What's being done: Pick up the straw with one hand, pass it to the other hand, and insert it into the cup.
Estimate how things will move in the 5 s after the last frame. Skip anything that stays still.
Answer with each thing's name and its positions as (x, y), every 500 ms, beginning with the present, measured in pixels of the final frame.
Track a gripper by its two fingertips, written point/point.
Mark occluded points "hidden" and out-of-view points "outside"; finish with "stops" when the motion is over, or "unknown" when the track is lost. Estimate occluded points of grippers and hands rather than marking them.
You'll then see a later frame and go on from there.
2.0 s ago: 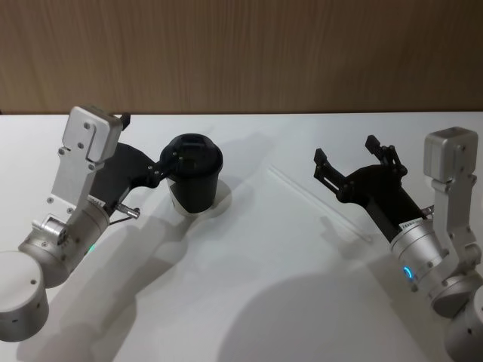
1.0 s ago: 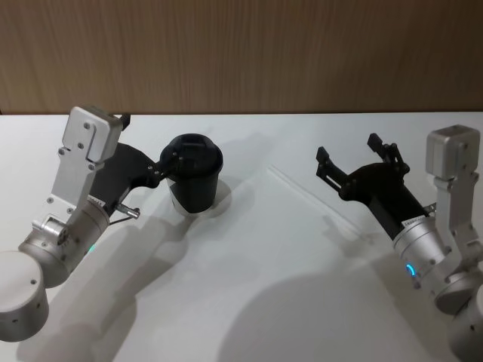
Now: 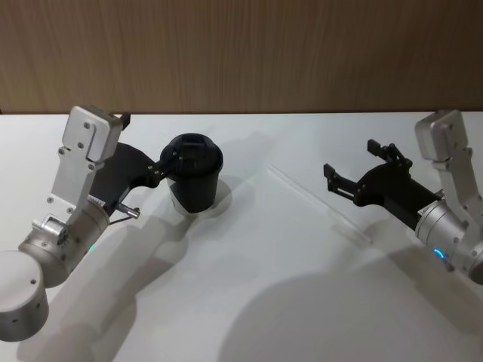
white plastic straw: (320, 204) (320, 204) (320, 204) (320, 204) (320, 204) (320, 204) (320, 204) (323, 202) (323, 203) (321, 167) (317, 108)
robot's right gripper: (328, 167)/(370, 143) (325, 189)/(363, 163) (324, 199)/(359, 175) (322, 207)/(355, 182) (322, 214)/(353, 188) (320, 216)/(350, 190) (327, 209)/(345, 194) (337, 213)/(341, 209) (338, 216)/(339, 215) (335, 187)/(336, 186) (334, 121)/(335, 120)

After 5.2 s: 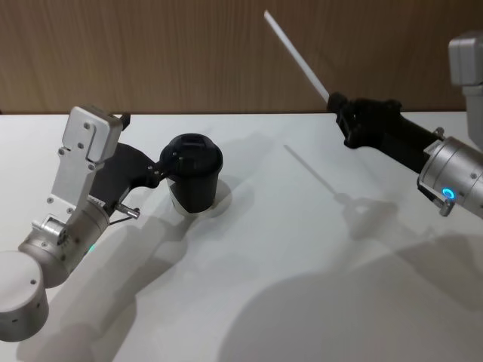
white plastic straw: (315, 81) (293, 53) (270, 60) (258, 66) (255, 67) stops
robot's left gripper: (128, 116)/(178, 142) (128, 116)/(178, 142) (128, 116)/(178, 142) (129, 110)/(180, 136) (149, 85)/(200, 114) (174, 56)/(224, 91) (188, 37)/(235, 65) (191, 31)/(232, 44) (206, 27)/(243, 33) (220, 25)/(254, 27) (224, 22)/(257, 23)
robot's right gripper: (331, 99)/(333, 99) (306, 70)/(308, 69) (282, 77)/(283, 76) (273, 85)/(274, 84) (270, 87)/(272, 87) stops

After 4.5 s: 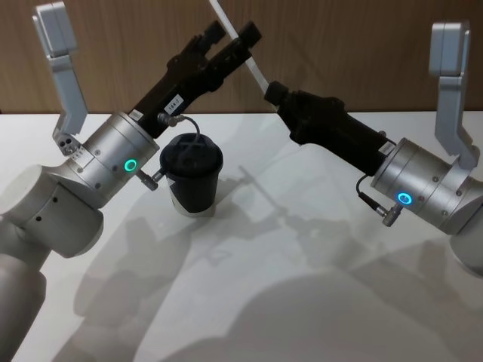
white plastic straw: (253, 67) (253, 67) (253, 67) (253, 67) (253, 67) (251, 67) (247, 67) (237, 67) (222, 66) (197, 64) (180, 65)
robot's left gripper: (220, 25)/(254, 27) (224, 22)/(257, 23) (225, 27)/(256, 22) (231, 27)/(258, 22) (237, 20)/(250, 18) (239, 21)/(242, 21) (238, 23)/(239, 23) (233, 22)/(234, 22) (221, 22)/(222, 23) (199, 20)/(200, 21) (184, 25)/(186, 26)
robot's right gripper: (270, 88)/(271, 88) (270, 88)/(271, 88) (270, 88)/(271, 88) (270, 88)/(271, 88) (270, 88)/(271, 88) (270, 88)/(271, 88) (266, 88)/(272, 86) (255, 90)/(277, 81) (249, 94)/(284, 79) stops

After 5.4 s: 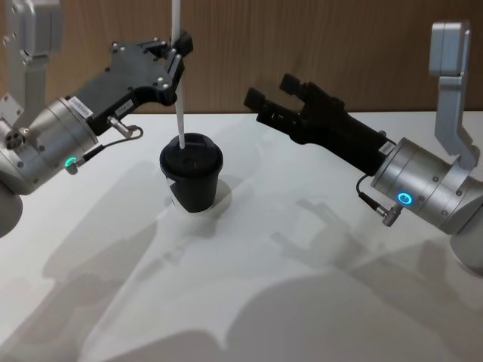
white plastic straw: (178, 71) (178, 76) (177, 81) (181, 82) (185, 84) (186, 86) (186, 90) (187, 99) (189, 118) (191, 136) (192, 143)
robot's left gripper: (186, 36)/(188, 37) (187, 48)/(189, 49) (184, 51)/(186, 52) (188, 52)/(189, 53) (191, 53)/(192, 55) (193, 56)/(194, 57) (193, 58)/(194, 59) (193, 66)/(194, 67) (191, 73)/(200, 79) (180, 71)/(210, 90) (166, 77)/(210, 108)

